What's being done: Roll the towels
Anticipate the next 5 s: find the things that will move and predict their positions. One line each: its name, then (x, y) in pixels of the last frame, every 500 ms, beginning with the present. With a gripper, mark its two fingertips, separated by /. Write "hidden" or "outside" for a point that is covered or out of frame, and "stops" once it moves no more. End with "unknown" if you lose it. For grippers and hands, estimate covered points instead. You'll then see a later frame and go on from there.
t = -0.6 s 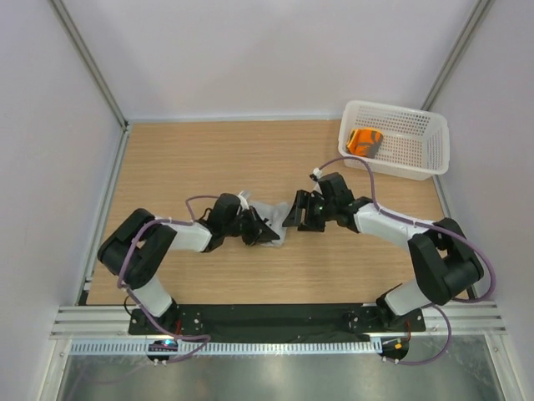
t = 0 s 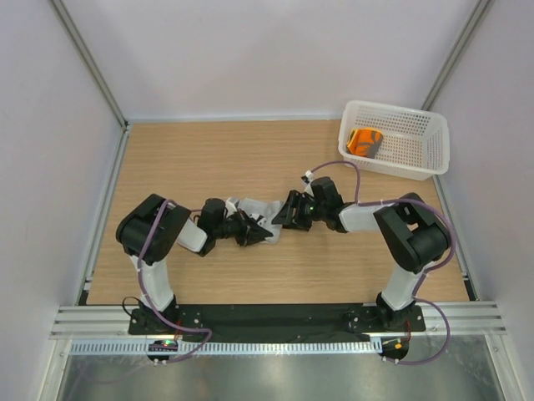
grey towel: (259, 220) (260, 220) (263, 221) (270, 221) (269, 221) (266, 222) (264, 224) (262, 226) (253, 228) (249, 228) (247, 229)
robot's left gripper: (271, 235)/(272, 234) (271, 235)/(272, 233) (264, 227)/(273, 226) (267, 235)/(280, 238) (272, 233)/(292, 241) (271, 242)/(284, 247) (266, 242)/(277, 247) (269, 246)/(271, 247) (255, 248)/(256, 247) stops
robot's right gripper: (273, 222)/(283, 226) (273, 222)/(276, 223) (279, 222)/(282, 222) (280, 225)/(284, 226) (280, 228)/(284, 228) (277, 224)/(281, 225) (268, 227)/(270, 228) (268, 231)/(281, 237) (278, 208)/(294, 216) (266, 225)/(281, 232) (248, 225)/(261, 232)

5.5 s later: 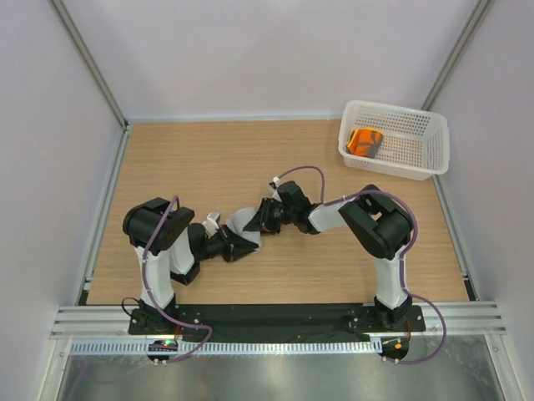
grey towel: (244, 229) (248, 222) (282, 176) (352, 129) (388, 135) (399, 151) (404, 153) stops
robot's left gripper: (257, 247)/(258, 245) (257, 247)/(260, 231) (255, 232)/(263, 220) (245, 242)/(260, 233) stops
robot's right gripper: (245, 231)/(248, 232) (248, 221)/(252, 222) (282, 173)/(287, 174) (370, 106)/(374, 109) (385, 149)/(388, 153) (400, 157)/(404, 160) (397, 157)/(406, 160) (392, 159)/(416, 167) (393, 144)/(418, 154) (391, 141)/(415, 152) (390, 129)/(417, 143)

